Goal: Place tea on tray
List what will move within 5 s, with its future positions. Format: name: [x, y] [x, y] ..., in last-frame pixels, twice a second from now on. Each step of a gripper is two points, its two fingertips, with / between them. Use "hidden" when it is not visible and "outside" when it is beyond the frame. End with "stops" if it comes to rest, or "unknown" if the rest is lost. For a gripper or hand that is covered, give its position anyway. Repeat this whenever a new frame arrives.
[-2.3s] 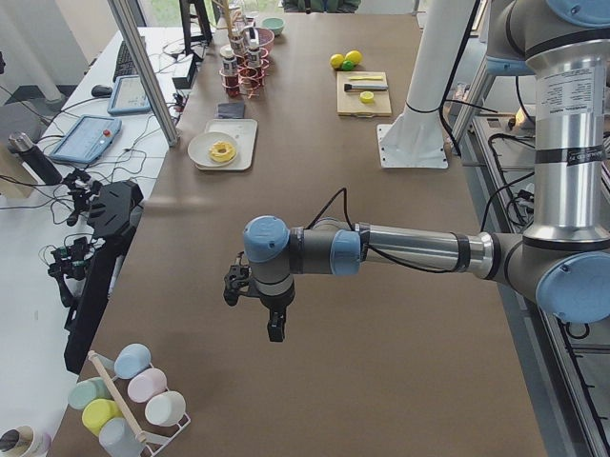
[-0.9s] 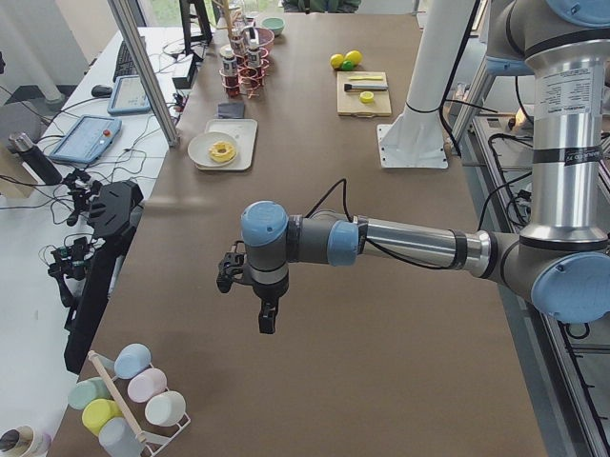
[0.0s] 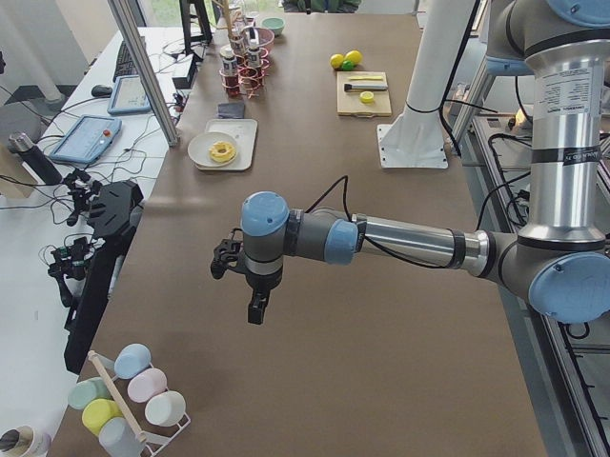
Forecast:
robot's left gripper: [258, 320]/[269, 288] [258, 309]/[269, 277] [246, 294]/[261, 264] [233, 279]/[251, 250] [230, 272]/[248, 244] stops
robot's right gripper: [307, 15]/[305, 6] [306, 14]/[304, 5] [300, 13]/[296, 4] [288, 14]/[283, 4] [272, 27]/[271, 19] [262, 43]/[265, 34] [257, 46]/[260, 38] [254, 48]/[256, 42] stops

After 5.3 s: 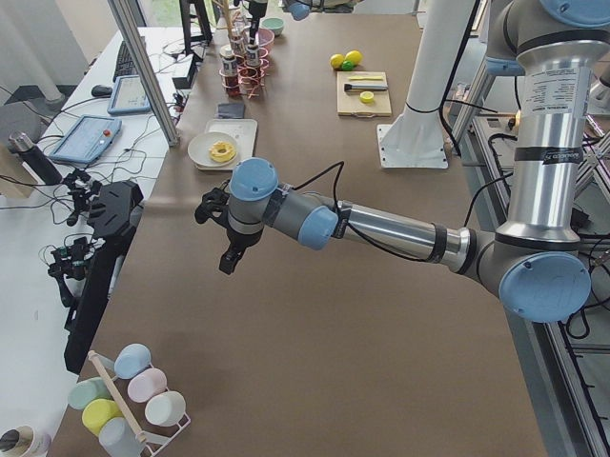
dark tea bottle with white cap: [253, 59] [255, 48] [257, 36] [262, 41] [274, 79] [283, 111] [285, 121] [286, 128] stops
robot's left gripper: [231, 269]/[249, 242] [231, 268]/[249, 241] [231, 268]/[250, 241] [231, 268]/[250, 241] [232, 266]/[250, 239] [233, 263]/[250, 235] [233, 263]/[250, 235] [233, 262]/[250, 235] [233, 262]/[250, 235] [231, 233]/[248, 207] [239, 167]/[252, 146]
robot's right gripper: [248, 41]/[249, 38] [248, 25]/[249, 22] [254, 9]/[255, 6] [256, 25]/[258, 22] [270, 66]/[271, 62] [279, 93]/[281, 89] [281, 105]/[283, 101] [282, 109]/[284, 105] [281, 109]/[284, 102] [271, 89]/[276, 77] [264, 56]/[266, 44]

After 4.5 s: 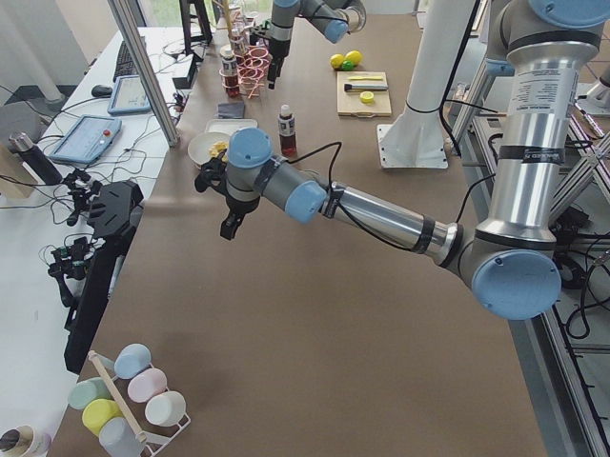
dark tea bottle with white cap: [287, 132] [287, 132] [287, 132] [287, 132] [287, 132] [287, 132] [287, 132] [287, 132] [287, 132] [288, 132] [273, 122]
robot's left gripper: [232, 227]/[248, 201] [242, 163]/[254, 142] [271, 124]/[280, 106] [285, 109]/[291, 92] [281, 113]/[287, 98] [284, 115]/[289, 102] [287, 115]/[291, 103] [285, 114]/[289, 102] [281, 115]/[285, 104] [282, 113]/[284, 108] [277, 99]/[279, 94]
robot's right gripper: [271, 85]/[276, 74] [263, 53]/[265, 42] [268, 30]/[267, 20] [278, 21]/[275, 12] [282, 13]/[281, 6] stops

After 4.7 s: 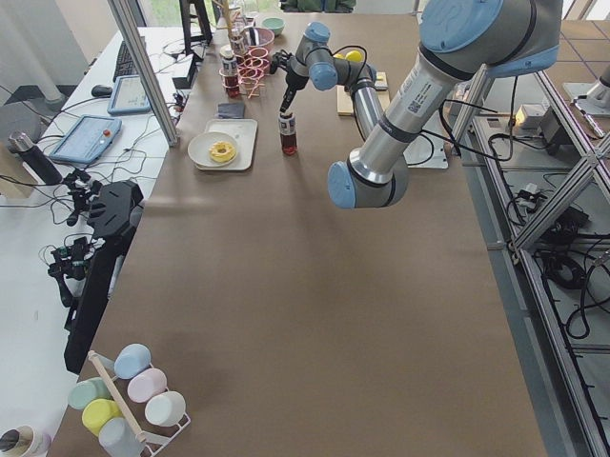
dark tea bottle with white cap: [288, 131] [264, 117] [241, 102] [225, 94] [226, 99] [227, 105] [226, 108] stops
robot's left gripper: [282, 111]/[284, 106] [270, 90]/[271, 85] [238, 70]/[240, 65] [214, 73]/[215, 69] [215, 83]/[216, 79] [221, 86]/[222, 82] [221, 87]/[223, 82] [217, 83]/[224, 73] [218, 78]/[225, 65] [214, 123]/[225, 109] [208, 209]/[227, 193]
robot's right gripper: [281, 11]/[280, 3] [281, 10]/[280, 3] [282, 10]/[281, 2] [282, 9]/[281, 2] [282, 10]/[281, 2] [282, 10]/[281, 3] [282, 10]/[281, 3] [282, 10]/[281, 3] [283, 10]/[282, 2] [291, 7]/outside [303, 10]/[302, 0]

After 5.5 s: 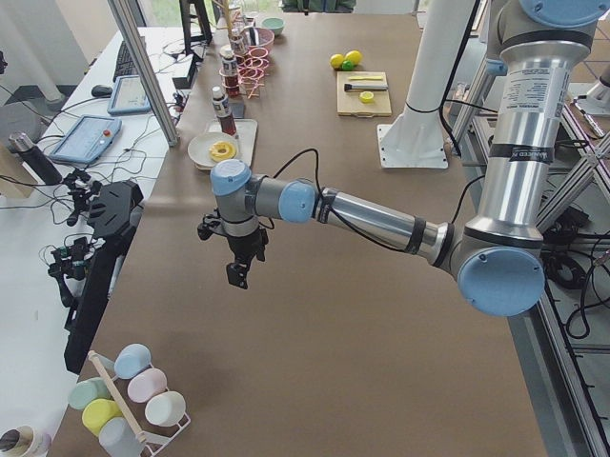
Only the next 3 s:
robot's left gripper: [244, 286]/[260, 261] [258, 312]/[270, 283] [268, 346]/[276, 312] [274, 358]/[279, 323] stops

